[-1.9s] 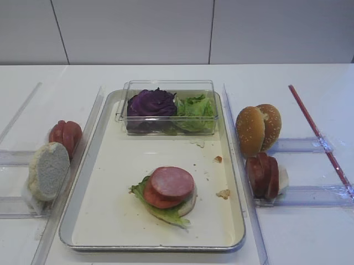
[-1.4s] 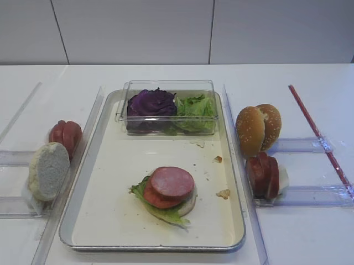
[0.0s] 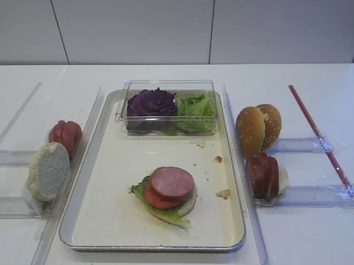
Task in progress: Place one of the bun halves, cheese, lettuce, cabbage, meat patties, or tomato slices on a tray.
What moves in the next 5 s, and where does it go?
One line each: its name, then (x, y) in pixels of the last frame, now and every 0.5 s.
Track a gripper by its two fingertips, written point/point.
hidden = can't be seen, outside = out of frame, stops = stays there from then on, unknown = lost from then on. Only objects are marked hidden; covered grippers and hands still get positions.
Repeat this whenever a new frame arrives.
robot's left gripper: outside outside outside outside outside (22, 39)/(51, 51) (85, 37)/(109, 45) (119, 48)/(140, 47) (126, 67)/(146, 67) (143, 86)/(163, 89) (144, 89)/(163, 92)

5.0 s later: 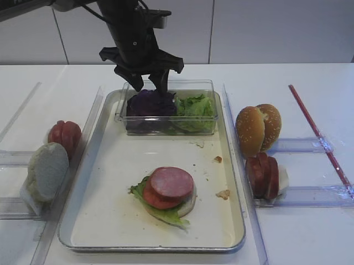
purple cabbage leaf: (152, 103) (152, 103) (153, 105) (153, 105) (153, 104) (152, 102) (150, 90) (149, 79) (149, 82) (151, 103) (152, 124)
robot's left gripper: (144, 89)/(163, 92) (144, 98)/(163, 102) (145, 101)/(163, 105) (146, 105)/(162, 108) (148, 105)/(157, 107) (147, 103)/(154, 105) (144, 92)/(151, 93) (142, 71)/(150, 73) (141, 59)/(149, 61) (124, 71)/(132, 73) (133, 100)/(140, 103)

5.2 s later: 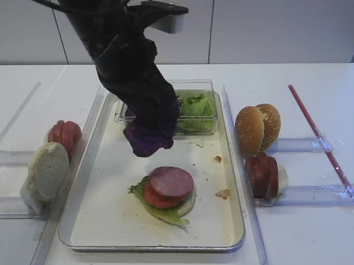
purple cabbage leaf: (153, 130) (167, 136) (175, 150) (166, 168) (163, 179) (163, 186) (164, 180) (165, 177) (165, 181) stops
robot's left gripper: (146, 115)/(153, 120) (165, 122)/(169, 128) (173, 136)/(178, 142) (167, 147)/(173, 153) (160, 163)/(166, 169) (159, 172)/(165, 178) (162, 161)/(167, 167) (163, 162)/(171, 169) (159, 159)/(169, 169) (147, 146)/(160, 160) (100, 102)/(115, 113)

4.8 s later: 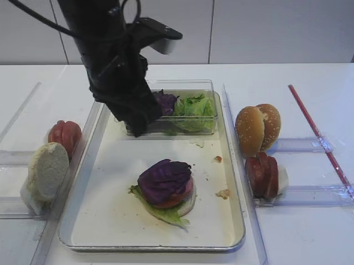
robot's left gripper: (126, 119)/(140, 132) (45, 78)/(63, 85) outside outside outside outside stops

